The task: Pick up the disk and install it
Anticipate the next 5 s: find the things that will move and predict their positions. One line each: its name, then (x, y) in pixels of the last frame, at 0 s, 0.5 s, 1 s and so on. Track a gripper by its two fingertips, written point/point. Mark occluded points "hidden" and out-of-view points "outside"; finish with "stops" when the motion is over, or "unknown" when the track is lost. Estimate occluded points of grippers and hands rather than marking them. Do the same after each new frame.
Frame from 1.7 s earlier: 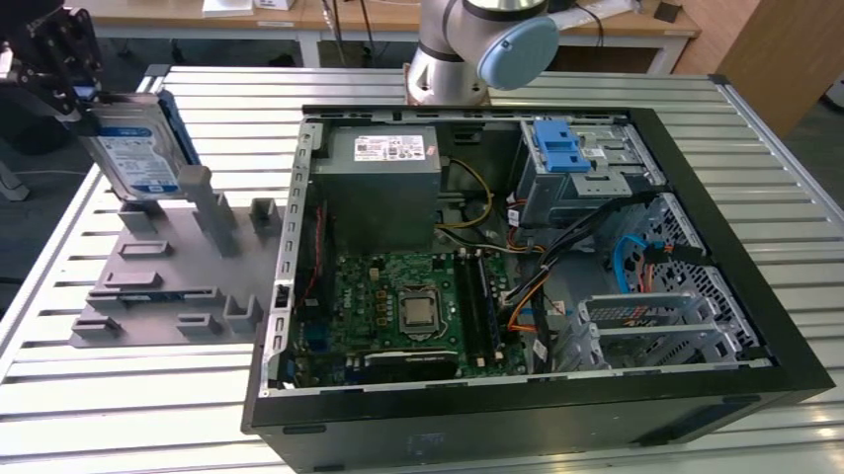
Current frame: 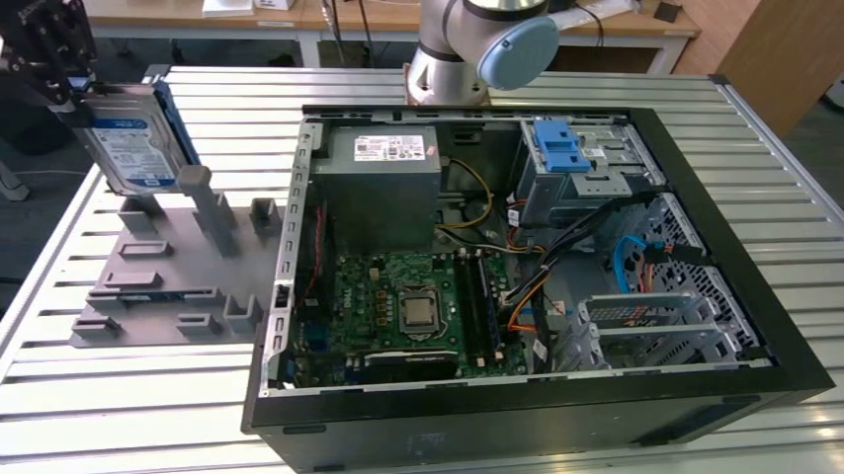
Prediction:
hard disk in blue caddy: (137, 141) (135, 139) (133, 136) (131, 134) (129, 129) (125, 124) (122, 118) (121, 115) (120, 113) (118, 111) (115, 106)
gripper: (98, 115)/(87, 131) (97, 113)/(86, 129) (95, 110)/(84, 126) (92, 107)/(81, 122) (89, 102)/(78, 117) (85, 96)/(74, 111) (81, 88)/(69, 104) (79, 86)/(68, 102) (78, 84)/(66, 100) (76, 81)/(64, 96) (73, 77)/(61, 92)

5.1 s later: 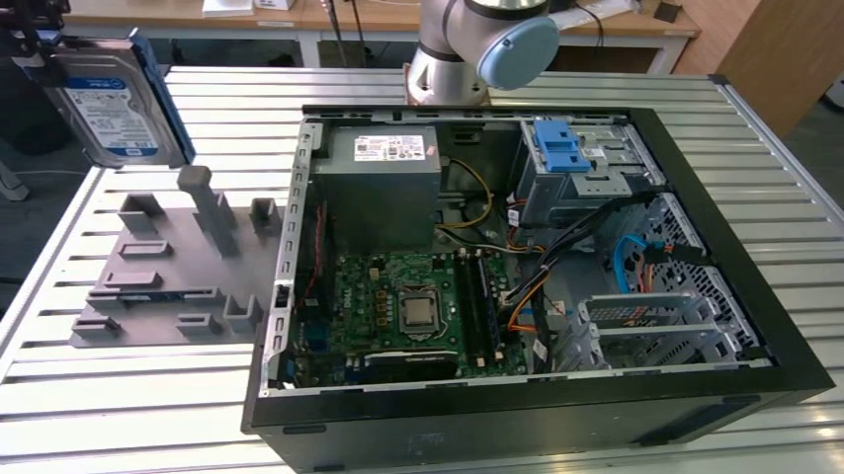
hard disk in blue caddy: (115, 105) (112, 101) (110, 97) (107, 93) (105, 89) (103, 85) (100, 80) (97, 76) (95, 71) (92, 67) (90, 63)
gripper: (72, 75)/(60, 91) (69, 70)/(56, 86) (67, 66)/(54, 82) (64, 62)/(51, 77) (61, 57)/(47, 72) (58, 52)/(44, 67) (54, 47)/(41, 62) (51, 42)/(37, 57) (48, 37)/(34, 52) (45, 33)/(31, 48) (42, 28)/(27, 43)

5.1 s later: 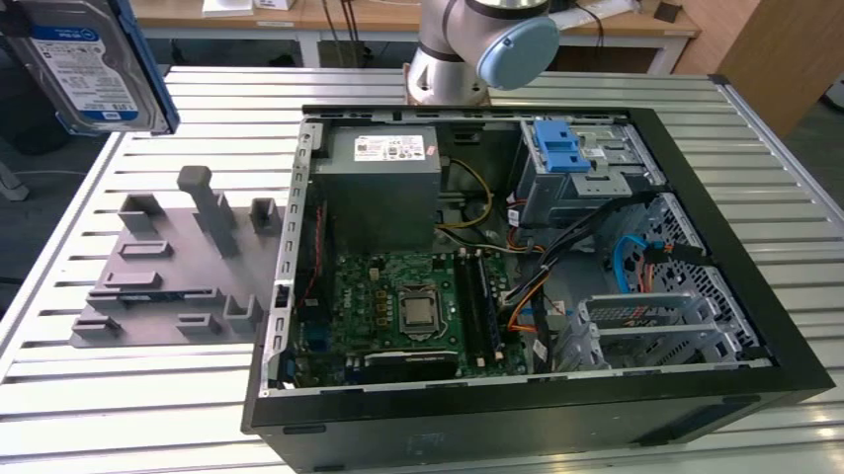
hard disk in blue caddy: (90, 62) (87, 57) (83, 52) (80, 47) (78, 43) (75, 39) (72, 34) (70, 30) stops
gripper: (41, 27)/(27, 42) (38, 22)/(23, 36) (35, 16)/(19, 31) (31, 10)/(15, 25) (27, 5)/(11, 19) outside/(7, 13) outside/(4, 9) outside/(0, 3) outside stops

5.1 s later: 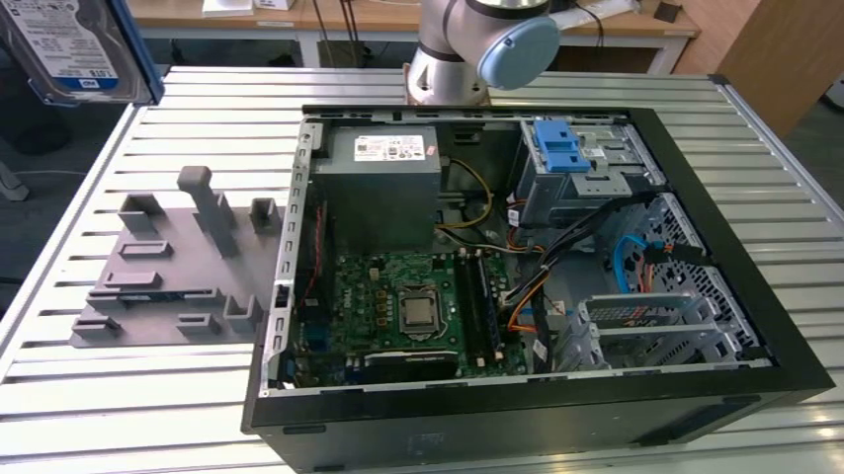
hard disk in blue caddy: (65, 26) (70, 28) (76, 30) (86, 32) (96, 34) (107, 36) (117, 38) (124, 41) (126, 46) (129, 51) (140, 53)
gripper: outside outside outside/(7, 0) outside/(17, 2) outside/(26, 5) outside/(38, 7) outside/(50, 9) outside/(58, 11) (76, 1)/(60, 17) (75, 6)/(60, 22) (80, 10)/(65, 27)

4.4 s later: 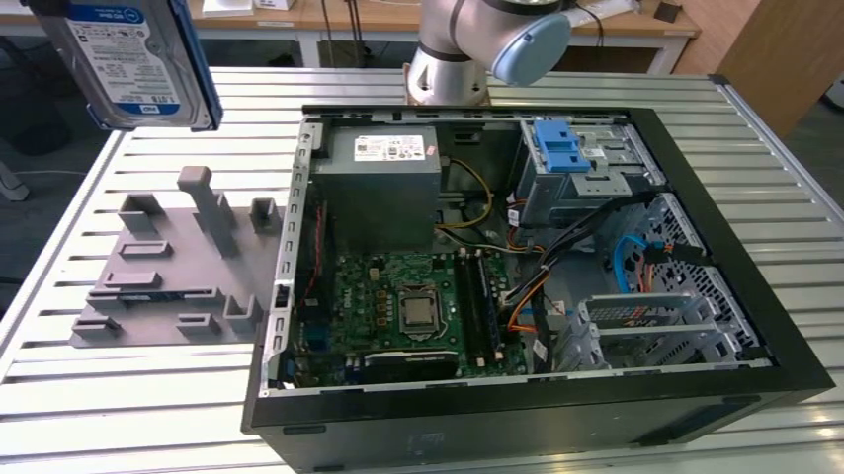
hard disk in blue caddy: (127, 50) (138, 53) (149, 55) (162, 57) (178, 59) (192, 62) (203, 64) (214, 66) (225, 69) (235, 72) (245, 74)
gripper: (75, 5)/(60, 21) (78, 10)/(62, 26) (95, 11)/(81, 28) (116, 13)/(102, 29) (133, 14)/(121, 31) (147, 16)/(135, 32) (159, 18)/(148, 35) (170, 21)/(159, 38) (180, 24)/(169, 41) (189, 26)/(179, 44) (199, 29)/(189, 47)

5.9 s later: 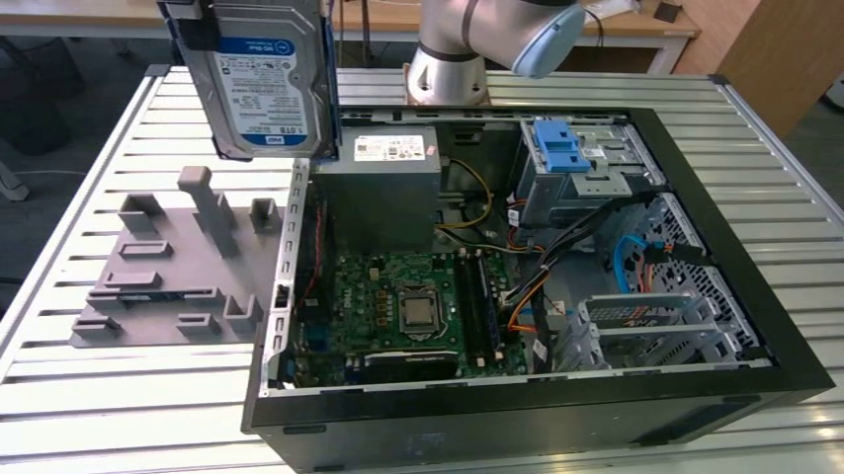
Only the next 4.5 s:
hard disk in blue caddy: (261, 79) (269, 81) (276, 84) (280, 87) (286, 89) (296, 90) (309, 91) (336, 93) (363, 96) (390, 98)
gripper: (216, 34)/(207, 52) (226, 37)/(218, 56) (232, 39)/(224, 58) (234, 41)/(227, 61) (239, 43)/(231, 63) (246, 45)/(238, 65) (264, 48)/(258, 68) (290, 51)/(285, 71) (337, 54)/(335, 75) (351, 55)/(350, 75)

